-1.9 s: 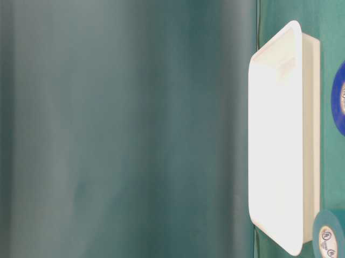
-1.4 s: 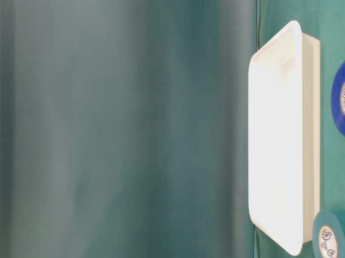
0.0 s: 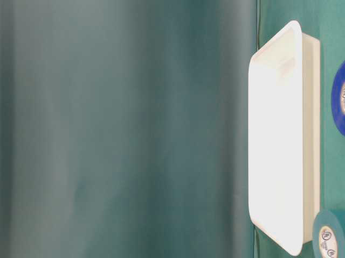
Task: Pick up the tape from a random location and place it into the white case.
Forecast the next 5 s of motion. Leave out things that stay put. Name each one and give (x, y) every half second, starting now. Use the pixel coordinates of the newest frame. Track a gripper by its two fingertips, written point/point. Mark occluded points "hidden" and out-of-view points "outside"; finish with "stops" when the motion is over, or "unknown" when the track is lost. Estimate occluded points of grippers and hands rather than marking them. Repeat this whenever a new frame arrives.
black robot gripper: outside outside outside (44, 138)/(69, 128) (56, 41)/(76, 52) (89, 17)/(102, 33) (156, 22)/(154, 30) (186, 32)/(172, 31) (215, 42)/(190, 32) (222, 46)/(187, 18) (248, 53)/(204, 15)

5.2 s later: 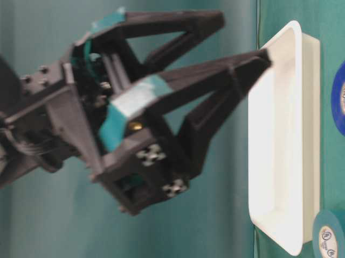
black tape roll: hidden hidden hidden hidden hidden hidden hidden hidden hidden (249, 57) (108, 60)
black robot gripper: (268, 57)/(222, 19) (316, 67)/(278, 26) (344, 73)/(313, 30) outside outside outside outside outside outside (245, 52)/(238, 32) (114, 49)/(110, 31)

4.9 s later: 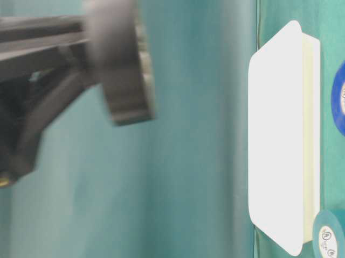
black tape roll: (120, 58) (63, 71) (64, 71) (65, 71) (85, 75) (107, 102) (111, 116) (115, 129) (119, 130) (180, 136) (246, 147)
black robot gripper: (125, 46)/(121, 28) (73, 60)/(70, 43) (73, 60)/(71, 43) (75, 59)/(72, 43) (90, 70)/(88, 61) (110, 101)/(108, 97) (113, 114)/(112, 112) (117, 127)/(116, 126) (121, 128)/(119, 127) (181, 137)/(180, 135) (247, 147)/(245, 145)

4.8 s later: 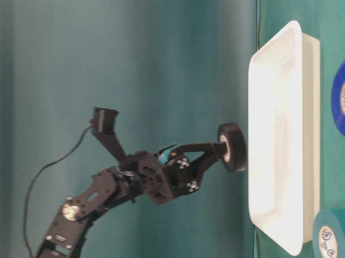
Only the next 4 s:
black tape roll: (232, 147) (275, 148) (282, 152) (287, 153) stops
black robot gripper: (233, 147)/(231, 145) (276, 148)/(274, 146) (284, 151)/(282, 149) (285, 151)/(280, 149) (256, 150)/(251, 148) (202, 148)/(197, 147) (167, 150)/(161, 148) (155, 152)/(149, 150) (155, 152)/(149, 149)

